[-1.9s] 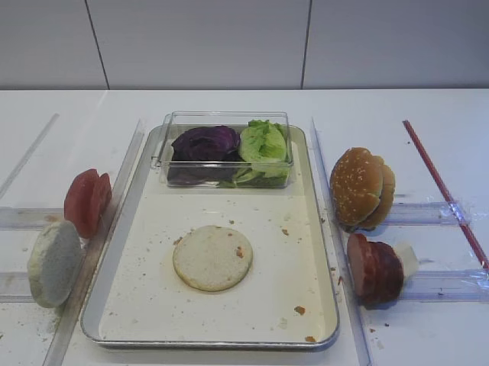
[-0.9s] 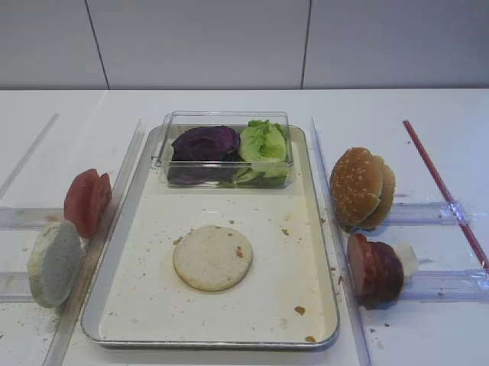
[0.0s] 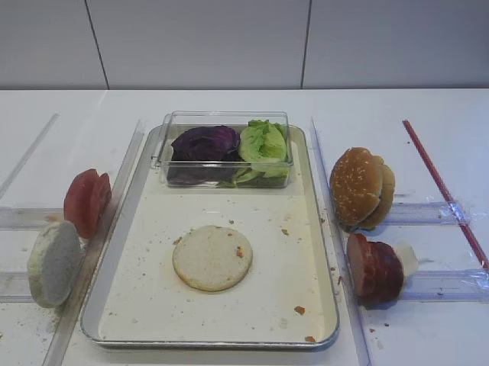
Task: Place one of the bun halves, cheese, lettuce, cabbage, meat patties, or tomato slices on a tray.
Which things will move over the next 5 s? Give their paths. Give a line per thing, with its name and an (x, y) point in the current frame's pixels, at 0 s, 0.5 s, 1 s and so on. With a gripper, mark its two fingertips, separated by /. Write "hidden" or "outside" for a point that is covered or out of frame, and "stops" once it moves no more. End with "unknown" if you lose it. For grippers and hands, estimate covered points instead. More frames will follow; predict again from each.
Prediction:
robot's right gripper: outside outside outside (326, 5)/(371, 5) (305, 17)/(346, 16) (275, 59)/(313, 55) (260, 70)/(296, 66) (242, 90)/(275, 88) (234, 106)/(266, 104) (235, 124)/(265, 120) (243, 127)/(272, 120)

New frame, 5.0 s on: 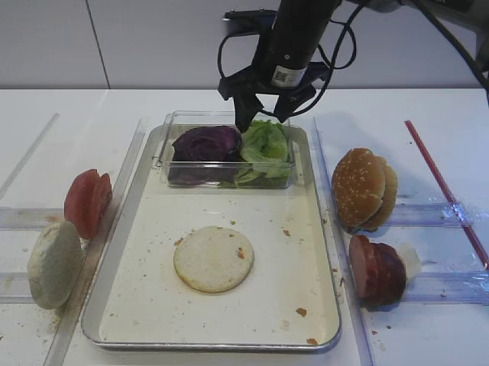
light green lettuce leaf: (263, 146) (263, 146) (264, 147) (265, 149) (265, 149) (266, 149) (267, 149) (268, 149) (268, 150) (268, 138) (263, 111)
robot's right gripper: (245, 127)/(273, 120) (247, 123)/(273, 115) (247, 136)/(273, 128) (246, 149)/(271, 141) (257, 148)/(268, 144) (263, 147)/(264, 147) (246, 150)/(272, 143) (250, 156)/(273, 148) (263, 153)/(265, 152) (262, 131)/(263, 131) (252, 95)/(253, 95)

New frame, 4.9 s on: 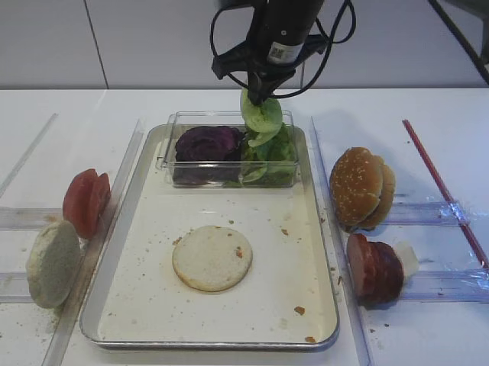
light green lettuce leaf: (262, 116) (268, 86) (278, 77) (259, 103) (240, 148) (230, 192) (222, 223) (212, 245) (213, 252) (215, 254) (217, 256)
robot's right gripper: (254, 99)/(254, 99) (258, 69)/(259, 69) (265, 34)/(266, 34) (261, 69)/(262, 68) (205, 105)/(207, 105) (220, 166)/(221, 166) (207, 197)/(208, 196) (196, 225)/(197, 224) (197, 233)/(198, 233) (201, 244)/(202, 243) (186, 258)/(218, 240)

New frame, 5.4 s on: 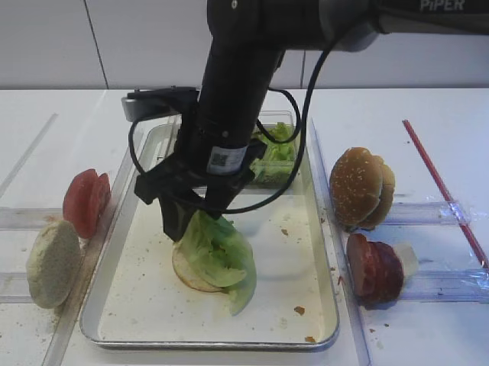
robot's right gripper: (175, 234)/(205, 218) (156, 183)/(187, 169) (204, 143)/(234, 135) (326, 80)/(355, 76) (441, 80)/(475, 80) outside outside outside outside outside outside

